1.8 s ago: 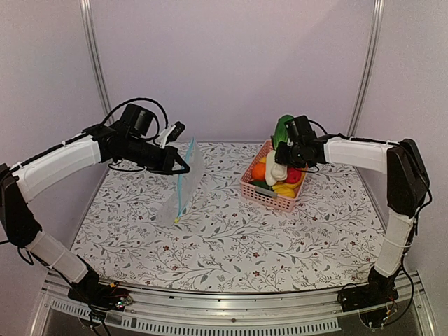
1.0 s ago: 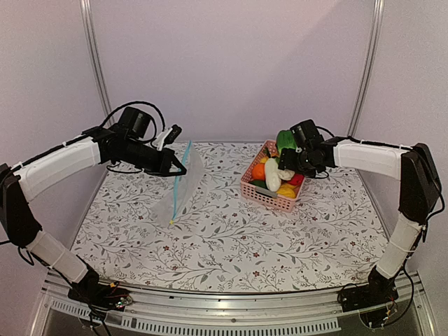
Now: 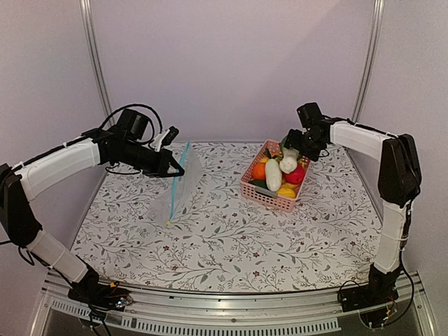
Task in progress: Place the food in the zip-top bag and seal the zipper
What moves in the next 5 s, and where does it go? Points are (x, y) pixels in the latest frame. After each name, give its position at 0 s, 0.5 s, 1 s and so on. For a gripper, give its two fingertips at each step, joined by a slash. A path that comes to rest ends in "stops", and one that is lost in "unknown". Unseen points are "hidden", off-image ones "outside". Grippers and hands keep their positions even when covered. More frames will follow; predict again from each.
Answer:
clear zip-top bag: (178, 186) (177, 185) (176, 184) (176, 181) (192, 180) (211, 185) (211, 194) (210, 196) (208, 198) (211, 197) (216, 192)
bok choy: (290, 151) (290, 150) (290, 148) (300, 118) (282, 101) (246, 115) (222, 123) (224, 123) (226, 135) (228, 138) (227, 139)
robot's left gripper: (183, 173)/(183, 173) (183, 172)/(183, 172) (181, 171)/(181, 171) (177, 165)/(177, 165) (193, 166)/(193, 166) (210, 169)/(210, 169) (220, 169)/(220, 169) (223, 167)/(223, 167) (222, 163)/(222, 163) (219, 160)/(219, 160) (220, 156)/(220, 156)
robot's right gripper: (288, 145)/(307, 154) (285, 147)/(299, 155) (287, 143)/(292, 147) (302, 109)/(307, 113) (281, 91)/(286, 94) (241, 110)/(247, 110) (218, 119)/(225, 119) (217, 118)/(224, 118) (213, 132)/(220, 131) (227, 136)/(235, 136) (220, 134)/(228, 134)

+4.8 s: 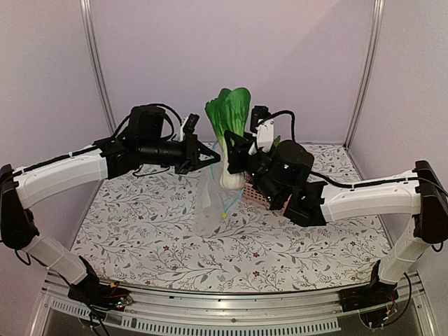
clear zip-top bag: (216, 195) (217, 189) (201, 181) (203, 181) (207, 181) (202, 183) (203, 194) (214, 210) (213, 211) (205, 198) (207, 197)
bok choy: (230, 136) (223, 143) (225, 146) (225, 142) (222, 138) (217, 152) (216, 172) (222, 189) (219, 196) (207, 199) (209, 200)
robot's left gripper: (219, 158)/(219, 158) (218, 155)/(218, 155) (212, 146)/(212, 146) (212, 149)/(212, 149) (206, 152)/(206, 152) (204, 141)/(204, 141) (205, 147)/(205, 147) (207, 164)/(207, 164) (207, 169)/(207, 169) stops
robot's right gripper: (226, 133)/(233, 132) (214, 141)/(230, 139) (209, 158)/(233, 152) (223, 151)/(226, 151) (220, 135)/(223, 135) (219, 161)/(221, 160) (214, 173)/(216, 172) (215, 182)/(223, 178) (216, 197)/(234, 189) (220, 182)/(242, 174) (239, 195)/(252, 192)

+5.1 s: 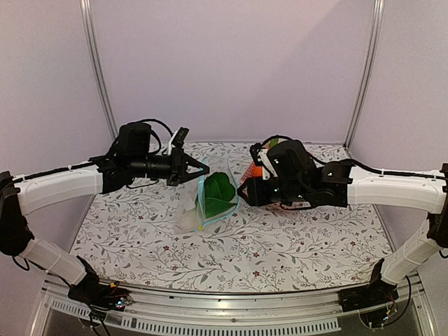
clear zip-top bag: (207, 197) (208, 193) (214, 193) (225, 197) (225, 197) (225, 197) (220, 189) (207, 200) (214, 211) stops
bok choy: (209, 200) (209, 196) (214, 199) (227, 207) (227, 207) (227, 207) (218, 199) (200, 211) (208, 224) stops
robot's left gripper: (208, 170)/(208, 170) (207, 171)/(207, 171) (184, 169)/(200, 166) (181, 211)/(201, 209) (190, 219)/(205, 210) (203, 224)/(213, 218) (208, 213)/(208, 213) (203, 177)/(203, 177) (200, 191)/(200, 191) (195, 188)/(195, 188) (191, 191)/(191, 191)
robot's right gripper: (239, 191)/(250, 190) (236, 194)/(237, 193) (232, 168)/(232, 168) (229, 171)/(229, 171) (229, 170)/(229, 170) (231, 169)/(231, 169) (234, 172)/(234, 172) (246, 167)/(255, 171) (275, 146)/(297, 154) (266, 168)/(287, 172) (264, 175)/(283, 176)

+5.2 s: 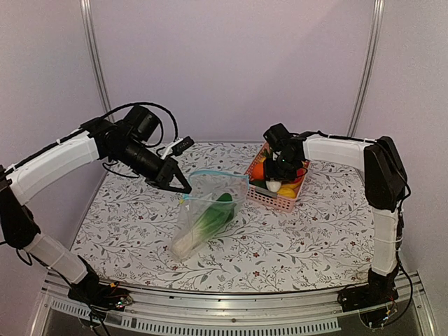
clear zip-top bag: (210, 211) (210, 211) (209, 211) (207, 210) (202, 211) (199, 211) stops
bok choy: (206, 224) (206, 224) (205, 223) (204, 223) (201, 223) (199, 224) (195, 225) stops
white radish with green leaves: (273, 172) (278, 143) (236, 145) (223, 156) (221, 167) (215, 172) (220, 182) (227, 188) stops
robot's right gripper: (267, 177)/(281, 178) (270, 153)/(285, 155) (230, 151)/(245, 154) (214, 164)/(230, 166) (211, 177)/(228, 178) (205, 182)/(223, 183) (203, 193)/(228, 193) (224, 172)/(253, 172) (225, 165)/(253, 165) (220, 183)/(240, 180) (227, 187)/(239, 186)

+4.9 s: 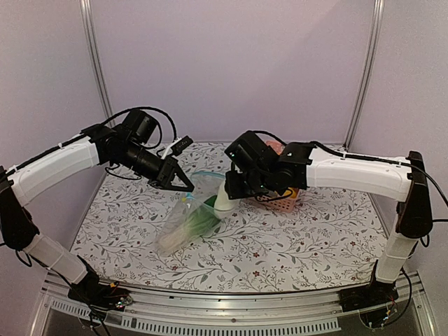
white radish with green leaves: (227, 190) (228, 190) (229, 190) (227, 191) (226, 191) (225, 188) (212, 194) (195, 208) (196, 213) (194, 210) (192, 211)
robot's right gripper: (227, 188)/(240, 186) (233, 186)/(242, 186) (232, 174)/(249, 177) (223, 185)/(240, 187) (219, 186)/(236, 186) (225, 181)/(239, 182) (207, 179)/(221, 183) (191, 197)/(204, 201) (196, 194)/(219, 200) (226, 177)/(247, 179) (214, 187)/(230, 186)

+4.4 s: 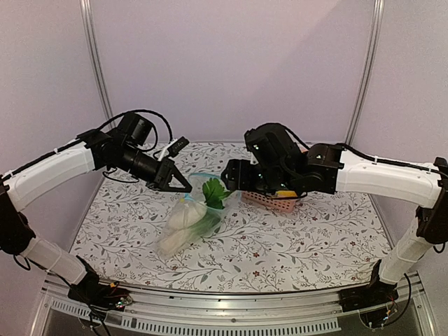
white radish with green leaves: (194, 210) (193, 211) (191, 212) (189, 213) (187, 216) stops
red apple: hidden hidden hidden hidden hidden (293, 172) (293, 172) (293, 172) (294, 172) (291, 164) (283, 140)
robot's right gripper: (223, 176)/(246, 179) (216, 188)/(233, 188) (209, 187)/(216, 185) (202, 194)/(202, 194) (206, 194)/(230, 190) (264, 155)/(293, 153) (278, 163)/(302, 158) (283, 172)/(303, 164) (287, 176)/(302, 169) (287, 171)/(302, 164) (281, 141)/(297, 137)

